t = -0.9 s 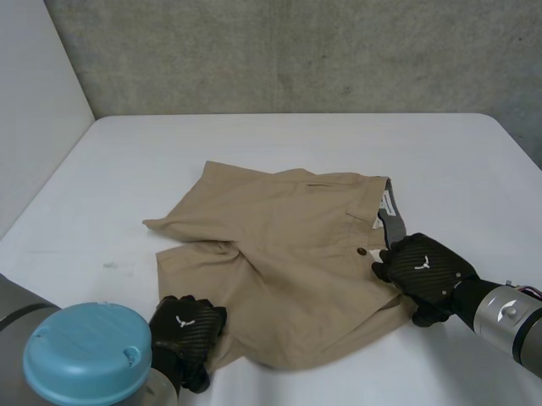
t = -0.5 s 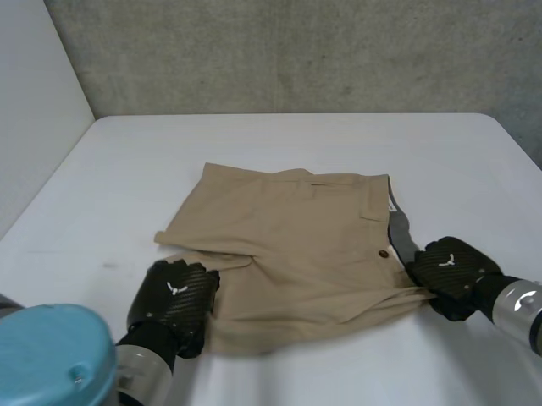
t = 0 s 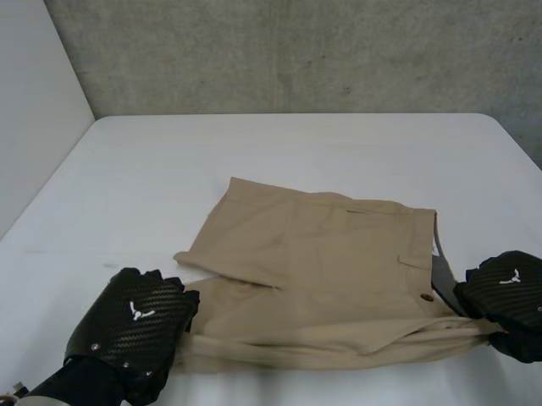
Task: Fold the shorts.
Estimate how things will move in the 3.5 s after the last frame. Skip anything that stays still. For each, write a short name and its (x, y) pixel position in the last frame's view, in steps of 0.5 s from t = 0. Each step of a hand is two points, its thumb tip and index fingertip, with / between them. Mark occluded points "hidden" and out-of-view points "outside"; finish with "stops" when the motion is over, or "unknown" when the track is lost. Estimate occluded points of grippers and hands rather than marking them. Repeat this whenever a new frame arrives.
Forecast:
khaki shorts: (317, 286) (317, 240) (322, 236) (327, 231) (326, 231) (321, 233) (319, 237) (320, 245)
left robot hand: (168, 370) (221, 189) (220, 224) (220, 258) (215, 266) (209, 255) (221, 253) (262, 265)
right robot hand: (489, 339)/(458, 294) (434, 222)/(418, 195) (437, 246)/(421, 208) (439, 270)/(424, 222) (400, 282)/(374, 230) (334, 285)/(288, 234) (305, 282)/(256, 230) (333, 270)/(304, 214)

